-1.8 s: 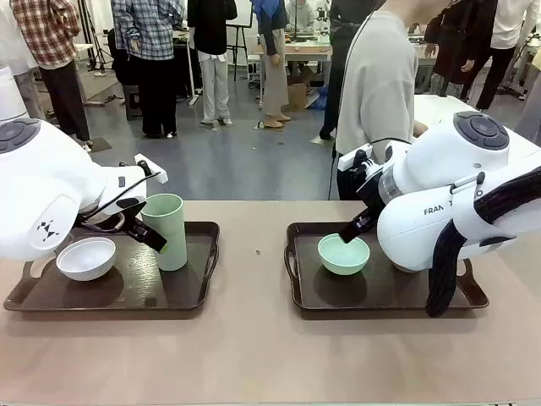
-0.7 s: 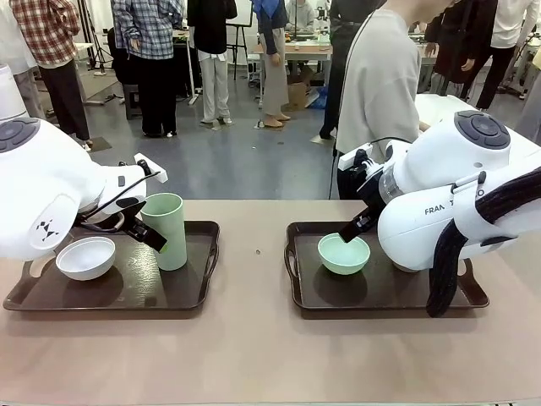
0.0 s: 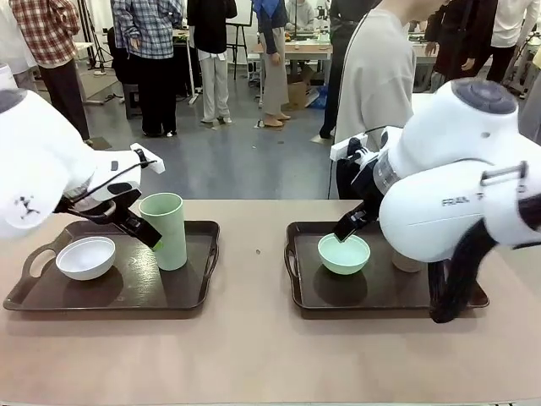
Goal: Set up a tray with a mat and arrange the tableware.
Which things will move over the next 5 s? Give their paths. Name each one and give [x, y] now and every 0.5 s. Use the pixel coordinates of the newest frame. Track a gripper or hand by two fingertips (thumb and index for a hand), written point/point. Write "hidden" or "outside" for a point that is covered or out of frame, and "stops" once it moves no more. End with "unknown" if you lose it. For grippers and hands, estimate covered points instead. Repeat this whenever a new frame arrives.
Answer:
blue cloth mat: hidden hidden hidden hidden hidden [366, 161] [354, 171] [364, 180] [364, 180] [356, 178] [348, 179]
hand on the left: outside outside outside outside outside [342, 148]/[337, 158] [327, 156]/[318, 165] [334, 166]/[327, 173] [336, 164]/[327, 172] [334, 158]/[324, 167] [341, 155]/[332, 162]
hand on the right: outside outside outside outside outside [383, 146]/[394, 147] [378, 157]/[391, 162] [390, 167]/[404, 172] [391, 167]/[404, 173] [381, 161]/[394, 168] [370, 152]/[381, 163]
robot's left gripper: [153, 248]/[124, 230] [119, 273]/[86, 259] [118, 272]/[84, 258] [74, 205]/[46, 220] outside outside stops
robot's right gripper: [373, 220]/[341, 239] [448, 272]/[401, 292] [448, 269]/[401, 288] [507, 225]/[462, 212] outside outside stops

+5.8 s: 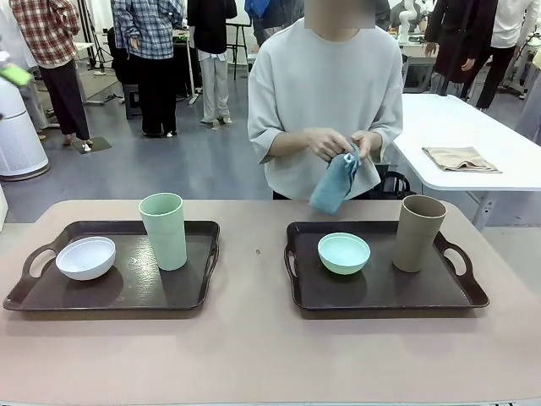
blue cloth mat: [336, 181] [344, 176] [350, 175] [352, 175] [355, 177] [357, 180] [353, 175] [345, 169] [339, 163] [342, 166] [343, 174]
hand on the left: [352, 151]/[346, 154] [354, 145]/[346, 149] [349, 140]/[347, 148] [340, 143]/[337, 153] [319, 149]/[314, 157] [298, 154]/[291, 162] [295, 143]/[290, 150] [315, 123]/[311, 130] [347, 106]/[340, 112] [346, 119]/[336, 123] [340, 132]/[333, 138]
hand on the right: [353, 138]/[361, 156] [357, 142]/[364, 151] [355, 142]/[366, 148] [364, 144]/[375, 149] [387, 148]/[398, 153] [411, 151]/[420, 156] [406, 166]/[416, 170] [388, 165]/[397, 171] [362, 138]/[365, 146] [357, 122]/[355, 129] [354, 132]/[354, 140]
robot's left gripper: [27, 86]/[3, 122] [145, 112]/[100, 128] [222, 130]/[174, 141] [210, 121]/[161, 133] [259, 125]/[214, 132] [295, 148]/[252, 146] [309, 164]/[267, 160] [309, 165]/[267, 160] [310, 171]/[269, 166] [324, 192]/[286, 183] [329, 213]/[289, 207]
robot's right gripper: outside outside/[534, 197] [523, 219]/[514, 230] [524, 218]/[515, 229] [499, 208]/[499, 229] [467, 196]/[470, 221] [452, 199]/[458, 223] [450, 200]/[457, 224] [444, 225]/[469, 251] [446, 218]/[467, 242] [428, 221]/[444, 244]

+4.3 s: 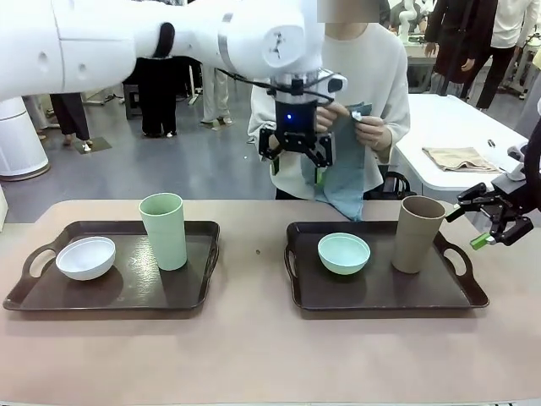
mint green bowl: [344, 253] [344, 253] [344, 253] [344, 253] [344, 253] [344, 253] [344, 253] [344, 253] [344, 253] [345, 242] [345, 211]
tall brown cup: [417, 233] [417, 233] [417, 233] [417, 233] [417, 233] [413, 231] [404, 230] [403, 230] [403, 230] [410, 224] [431, 203]
blue cloth mat: [341, 162] [343, 171] [344, 179] [345, 184] [346, 173] [347, 155] [358, 148] [351, 130] [349, 118] [346, 122] [345, 127]
hand on the left: [348, 113]/[337, 118] [342, 127]/[334, 132] [336, 140]/[331, 147] [337, 145]/[332, 151] [342, 129]/[337, 136] [340, 91]/[336, 98] [316, 87]/[315, 84] [278, 75]/[281, 78] [276, 50]/[280, 55] [273, 57]/[278, 63] [268, 63]/[273, 69]
hand on the right: [358, 118]/[356, 124] [355, 128]/[355, 136] [352, 139]/[353, 147] [355, 152]/[357, 157] [355, 129]/[353, 138] [364, 93]/[363, 102] [409, 98]/[413, 96] [436, 74]/[434, 77] [436, 44]/[434, 47] [434, 52]/[431, 54] [432, 58]/[429, 60]
robot's left gripper: [315, 180]/[276, 173] [328, 208]/[290, 200] [331, 214]/[290, 211] [331, 214]/[290, 211] [329, 224]/[292, 228] [337, 238]/[301, 244] [344, 248]/[306, 253] [320, 253]/[318, 253] [322, 254]/[316, 254] [322, 250]/[321, 250] [320, 229]/[318, 229]
robot's right gripper: [449, 222]/[472, 246] [435, 221]/[452, 243] [422, 220]/[436, 242] [421, 220]/[436, 242] [417, 228]/[431, 250] [406, 226]/[417, 247] [392, 229]/[403, 250] [390, 241]/[392, 245] [391, 237]/[396, 247] [393, 233]/[399, 246] [405, 211]/[417, 232]

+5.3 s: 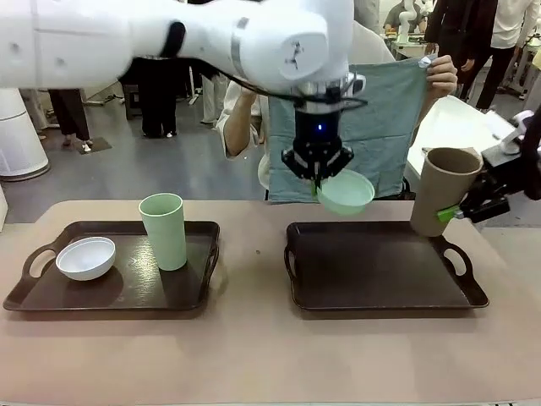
mint green bowl: [346, 192] [341, 178] [342, 178] [342, 178] [342, 178] [342, 178] [342, 178] [342, 182] [342, 201] [341, 219] [339, 231]
tall brown cup: [444, 190] [462, 170] [462, 172] [462, 172] [462, 172] [462, 172] [462, 172] [460, 175] [447, 189] [434, 204] [428, 214]
blue cloth mat: [345, 129] [355, 129] [356, 188] [365, 230] [379, 256] [386, 280] stops
hand on the left: [265, 67]/[270, 72] [276, 76]/[279, 82] [283, 147]/[281, 155] [287, 221]/[288, 234] [292, 259]/[293, 275] [293, 247]/[288, 267] [286, 208]/[281, 220] [285, 199]/[280, 206] [282, 198]/[277, 206] [279, 198]/[274, 206] [270, 198]/[265, 206]
hand on the right: [431, 61]/[428, 63] [448, 59]/[445, 63] [449, 152]/[453, 159] [478, 229]/[481, 235] [504, 258]/[507, 268] [473, 247]/[490, 266] [432, 208]/[438, 217] [415, 195]/[423, 201] [400, 197]/[407, 204] [385, 199]/[390, 206] [370, 199]/[375, 206]
robot's left gripper: [318, 193]/[316, 193] [312, 179]/[310, 179] [313, 180]/[311, 180] [313, 180]/[311, 180] [313, 180]/[311, 180] [313, 179]/[311, 180] [313, 179]/[311, 180] [313, 179]/[311, 180] [315, 191]/[313, 192] [316, 225]/[315, 225] [314, 230]/[312, 230]
robot's right gripper: [424, 193]/[437, 216] [437, 174]/[451, 204] [438, 175]/[452, 205] [437, 175]/[451, 205] [437, 175]/[451, 205] [437, 175]/[451, 205] [437, 175]/[451, 205] [437, 175]/[451, 205] [433, 186]/[447, 215] [412, 214]/[428, 239] [411, 213]/[425, 237]

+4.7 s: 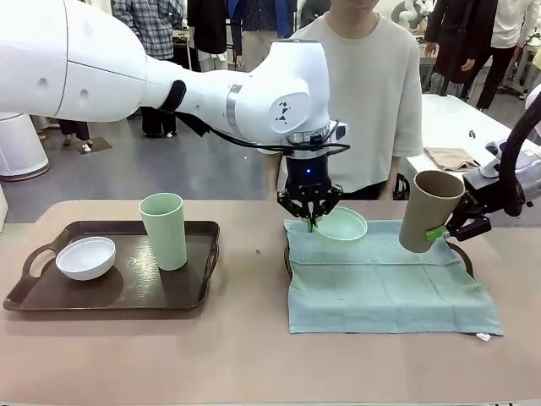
mint green bowl: [341, 227] [337, 233] [341, 245] [343, 252] stops
tall brown cup: [429, 210] [427, 217] [418, 226] [412, 234] stops
beige cloth mat: [460, 160] [460, 160] [460, 160] [460, 160] [460, 160] [460, 160] [460, 160] [459, 160] [453, 156] [441, 138] [418, 141]
hand on the left: [277, 198]/[273, 206] [265, 198]/[260, 206] [266, 201]/[261, 210] [266, 203]/[261, 212] outside [418, 158]/[422, 163] [455, 155]/[462, 162] [476, 154]/[483, 163] [465, 148]/[471, 157] [452, 130]/[462, 144] [413, 131]/[417, 141]
hand on the right: [380, 200]/[384, 207] [364, 198]/[369, 206] [357, 196]/[363, 202] [359, 189]/[363, 193] [377, 168]/[381, 171] [392, 143]/[397, 147] [416, 139]/[421, 144] [440, 139]/[444, 144] [446, 137]/[453, 141] [440, 123]/[452, 127] [414, 125]/[422, 130]
robot's left gripper: [314, 230]/[312, 230] [313, 235]/[311, 235] [318, 246]/[317, 246] [332, 251]/[309, 253] [332, 249]/[312, 251] [346, 238]/[308, 240] [336, 215]/[293, 212] [311, 184]/[266, 180] [290, 170]/[243, 166] stops
robot's right gripper: [411, 212]/[426, 236] [409, 218]/[424, 241] [399, 230]/[414, 252] [396, 235]/[412, 259] [399, 233]/[416, 258] [426, 232]/[440, 254] [468, 223]/[469, 245] [490, 201]/[468, 223] [502, 168]/[463, 184] stops

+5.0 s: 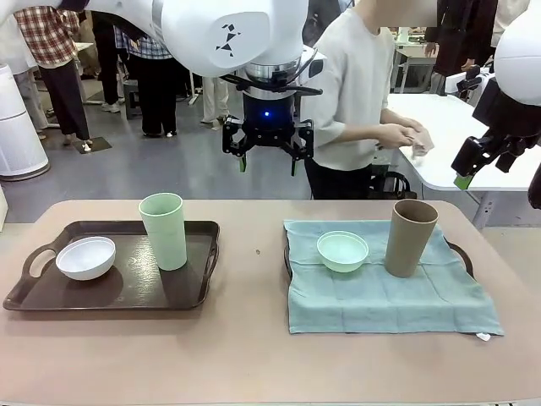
beige cloth mat: [418, 141] [379, 145] [302, 147] [237, 147] [187, 155] [156, 165] [137, 172] [134, 174] [129, 174] [131, 172] [146, 170]
hand on the left: [413, 131]/[417, 141] [361, 134]/[358, 142] [286, 133]/[281, 142] [227, 132]/[216, 136] [183, 138]/[172, 140] [150, 147]/[139, 148] [125, 154]/[111, 154] [116, 158]/[100, 162] [110, 156]/[94, 160] [111, 155]/[94, 159] [125, 154]/[107, 157]
hand on the right: [414, 125]/[422, 130] [391, 134]/[401, 133] [319, 137]/[329, 142] [260, 140]/[260, 145] [206, 151]/[203, 159] [178, 164]/[176, 172] [167, 167]/[170, 174] [167, 166]/[173, 173] [166, 164]/[169, 171] [170, 161]/[171, 168] [185, 157]/[185, 164]
robot's left gripper: [292, 172]/[245, 168] [292, 172]/[245, 169] [241, 162]/[195, 169] [149, 166]/[105, 177] [150, 167]/[106, 178] [84, 138]/[57, 170] [14, 138]/[1, 181] [14, 143]/[1, 186] stops
robot's right gripper: [500, 170]/[461, 185] [500, 170]/[462, 185] [538, 181]/[497, 184] outside outside outside outside stops

